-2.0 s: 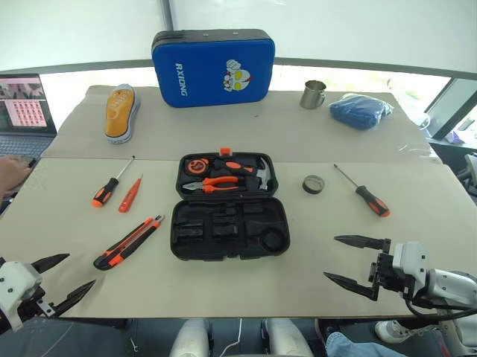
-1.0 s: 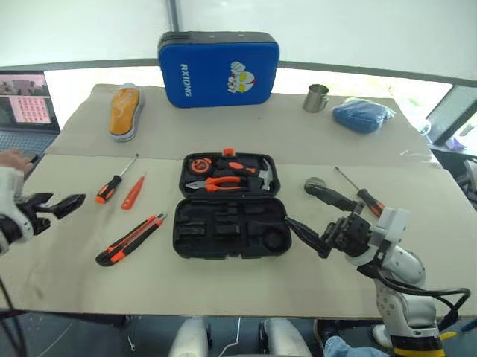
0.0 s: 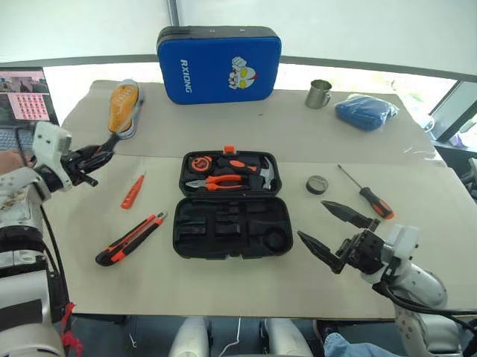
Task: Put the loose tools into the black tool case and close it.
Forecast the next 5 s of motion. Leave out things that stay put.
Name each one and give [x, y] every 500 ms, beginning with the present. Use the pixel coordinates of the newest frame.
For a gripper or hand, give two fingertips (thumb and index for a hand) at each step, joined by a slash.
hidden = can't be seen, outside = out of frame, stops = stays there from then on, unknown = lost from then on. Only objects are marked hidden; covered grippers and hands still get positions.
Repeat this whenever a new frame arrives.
small black and orange screwdriver: [116, 138] [218, 203] [216, 205] stops
large black and orange screwdriver: [367, 194] [367, 194] [367, 194] [367, 194] [367, 194] [367, 194] [367, 194] [367, 194] [359, 195] [311, 201] [262, 207]
left gripper: [109, 147]/[114, 153] [206, 198]/[204, 210] [209, 200]/[206, 212] [213, 181]/[210, 206] [219, 195]/[219, 204] [222, 200]/[223, 206] [211, 201]/[214, 213] [191, 199]/[197, 224] [178, 200]/[187, 232] [168, 207]/[179, 238] [158, 214]/[170, 244]
right gripper: [320, 202]/[297, 231] [340, 213]/[320, 245] [338, 199]/[316, 231] [330, 204]/[311, 237] [332, 203]/[311, 234] [333, 205]/[312, 235] [354, 201]/[330, 225] [383, 190]/[358, 209] [380, 188]/[358, 202] [331, 194]/[318, 208] [281, 200]/[278, 214]
human hand: [31, 164]/[28, 155] [30, 167]/[28, 158] [36, 163]/[33, 155] [37, 162]/[35, 154] [38, 162]/[36, 154] [43, 163]/[41, 155] [42, 165]/[39, 158] [37, 167]/[35, 160] [35, 167]/[32, 160] [36, 165]/[33, 158] [37, 164]/[34, 156]

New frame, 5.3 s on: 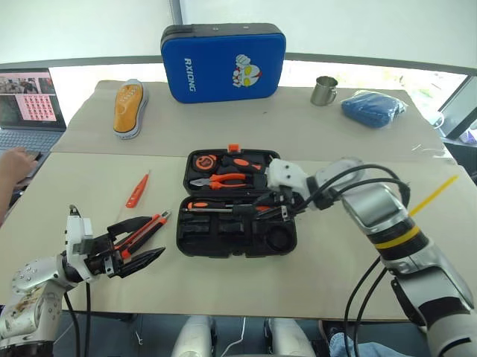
large black and orange screwdriver: [233, 210] [241, 212] [246, 214] stops
orange voltage tester pen: [131, 194] [131, 194] [131, 194] [131, 194] [131, 194] [131, 194] [131, 194] [131, 194] [130, 193] [166, 193] [202, 230]
left gripper: [152, 218]/[165, 248] [157, 220]/[170, 250] [160, 221]/[174, 250] [161, 220]/[176, 248] [153, 218]/[169, 247] [87, 241]/[112, 257] [24, 260]/[58, 262] [106, 210]/[118, 212] [133, 193]/[137, 195] [160, 192]/[162, 201] [189, 221]/[191, 235]
right gripper: [252, 203]/[254, 218] [260, 204]/[261, 219] [260, 197]/[263, 220] [246, 204]/[247, 213] [240, 210]/[241, 213] [271, 202]/[265, 217] [310, 196]/[296, 228] [312, 179]/[295, 211] [313, 175]/[295, 208] [309, 189]/[295, 224] [300, 202]/[288, 239]
human hand: [37, 163]/[34, 155] [35, 166]/[31, 158] [30, 169]/[26, 160] [30, 168]/[26, 161] [27, 170]/[23, 162] [29, 168]/[25, 160] [31, 166]/[28, 158] [27, 169]/[23, 162] [29, 169]/[26, 162] [33, 167]/[30, 160] [29, 167]/[25, 159]

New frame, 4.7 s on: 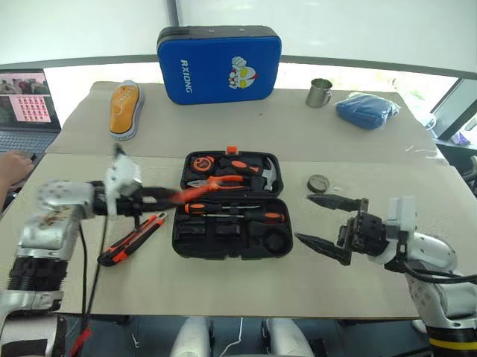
orange voltage tester pen: [191, 194] [205, 227] [209, 222] stops
left gripper: [180, 191]/[180, 204] [193, 219]/[193, 233] [201, 211]/[199, 229] [202, 200]/[202, 228] [204, 190]/[205, 227] [211, 205]/[210, 221] [209, 217]/[208, 221] [184, 224]/[188, 228] [69, 256]/[97, 266] [102, 219]/[125, 244] [136, 232]/[143, 246]
right gripper: [306, 196]/[294, 234] [299, 203]/[288, 239] [299, 206]/[288, 242] [299, 211]/[289, 245] [300, 215]/[290, 249] [300, 218]/[291, 251] [300, 218]/[290, 250] [300, 218]/[290, 251] [299, 218]/[289, 257] [294, 219]/[285, 262] [296, 222]/[285, 263]
human hand: [34, 166]/[31, 158] [33, 165]/[30, 158] [37, 164]/[35, 156] [36, 164]/[33, 157] [34, 165]/[31, 157] [33, 164]/[30, 157] [34, 163]/[31, 154] [35, 168]/[32, 161] [37, 165]/[35, 158] [34, 164]/[31, 157] [25, 170]/[22, 162]

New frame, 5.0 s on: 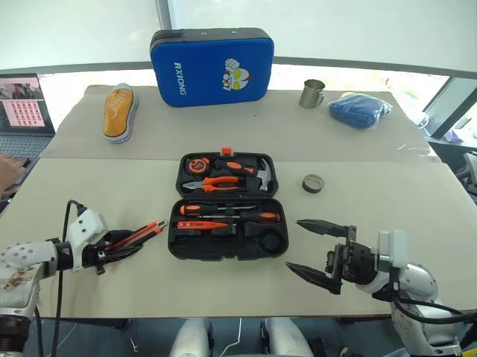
black and orange utility knife: [131, 241] [170, 219] [214, 239] [219, 240] [227, 236] [226, 239] [224, 242] [223, 244] stops
left gripper: [136, 232]/[143, 246] [179, 209]/[179, 231] [214, 230]/[216, 249] [221, 231]/[224, 251] [228, 228]/[230, 246] [228, 228]/[229, 244] [230, 224]/[230, 238] [226, 231]/[226, 234] [228, 236]/[228, 240] [230, 240]/[229, 245] [180, 202]/[191, 227]
right gripper: [296, 222]/[285, 263] [309, 219]/[297, 258] [310, 225]/[297, 264] [310, 225]/[297, 263] [311, 224]/[297, 262] [310, 222]/[297, 260] [310, 220]/[296, 257] [309, 218]/[295, 254] [311, 218]/[295, 253] [312, 218]/[296, 252] [359, 231]/[335, 257]
human hand: [25, 170]/[22, 162] [35, 163]/[32, 155] [30, 166]/[27, 158] [37, 164]/[34, 157] [33, 164]/[30, 157] [34, 164]/[31, 156] [33, 164]/[30, 157] [35, 164]/[31, 156] [37, 167]/[34, 159] [40, 170]/[36, 162] [29, 179]/[24, 169]

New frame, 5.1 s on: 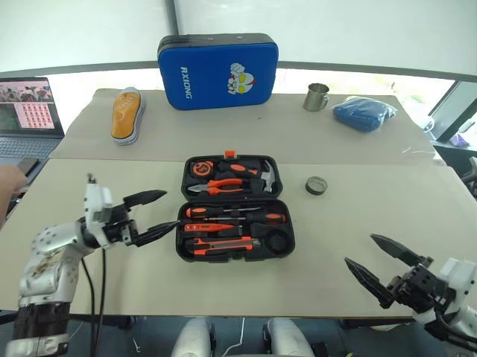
small black and orange screwdriver: [219, 211] [214, 210] [215, 210] [217, 210] [218, 210] [218, 210] [218, 210] [219, 213] [222, 226] [222, 232] [222, 232]
large black and orange screwdriver: [249, 219] [244, 218] [245, 218] [248, 217] [249, 217] [249, 217] [249, 217] [250, 221] [252, 238] [253, 245] [253, 245]
orange voltage tester pen: [210, 228] [205, 228] [206, 227] [208, 227] [209, 227] [209, 227] [209, 227] [209, 230] [209, 245] [209, 251] [209, 251]
black and orange utility knife: [221, 245] [216, 246] [218, 246] [220, 246] [221, 245] [221, 245] [221, 245] [221, 249] [220, 266] [219, 274] [219, 274]
roll of black tape: [316, 184] [316, 184] [303, 197] [287, 213] [275, 234] [277, 237] [279, 240] [278, 245] [282, 268] [282, 276] [282, 276]
black tool case: [234, 210] [229, 209] [231, 208] [233, 208] [234, 208] [234, 208] [234, 208] [233, 211] [236, 226] [236, 233] [236, 232]
left gripper: [167, 192]/[181, 222] [165, 189]/[179, 216] [168, 202]/[177, 232] [168, 214]/[174, 249] [167, 221]/[171, 257] [157, 216]/[167, 242] [156, 209]/[168, 225] [183, 202]/[183, 205] [187, 213]/[187, 217] [186, 212]/[186, 217] [194, 201]/[194, 205]
right gripper: [370, 234]/[344, 258] [359, 167]/[334, 188] [325, 182]/[308, 201] [297, 207]/[287, 223] [276, 230]/[270, 245] [279, 223]/[278, 241] [282, 212]/[283, 229] [284, 197]/[284, 200] [289, 217]/[289, 221] [295, 212]/[293, 218] [285, 200]/[284, 205]
human hand: [26, 181]/[21, 171] [20, 186]/[15, 176] [19, 179]/[17, 175] [18, 173]/[21, 176] [20, 168]/[24, 176] [20, 165]/[26, 173] [21, 163]/[27, 171] outside outside outside outside

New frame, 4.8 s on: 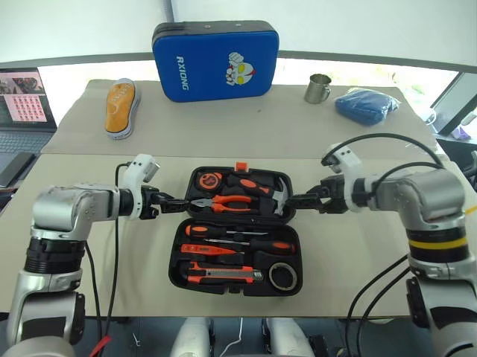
black and orange utility knife: [219, 274] [219, 274] [220, 263] [223, 266] [230, 276] hidden hidden hidden hidden hidden hidden
roll of black tape: [282, 276] [282, 276] [283, 263] [285, 264] [293, 272] hidden hidden hidden hidden hidden hidden
black tool case: [236, 233] [236, 232] [236, 220] [239, 230] [246, 244] [243, 241] [240, 239] [235, 219] [234, 214] stops
left gripper: [191, 201]/[191, 206] [200, 200]/[200, 205] [192, 191]/[192, 196] [179, 204]/[183, 208] [167, 224]/[171, 235] [174, 221]/[175, 230] [180, 218]/[179, 225] [178, 213]/[177, 217] [216, 205]/[215, 209] [235, 201]/[234, 204] [238, 199]/[237, 203]
right gripper: [286, 199]/[285, 204] [282, 203]/[282, 208] [285, 195]/[285, 199] [297, 202]/[293, 208] [303, 221]/[298, 226] [292, 237]/[289, 241] [281, 253]/[280, 257] [276, 229]/[276, 232] [276, 246]/[275, 248] [267, 248]/[267, 251] [262, 240]/[262, 242]

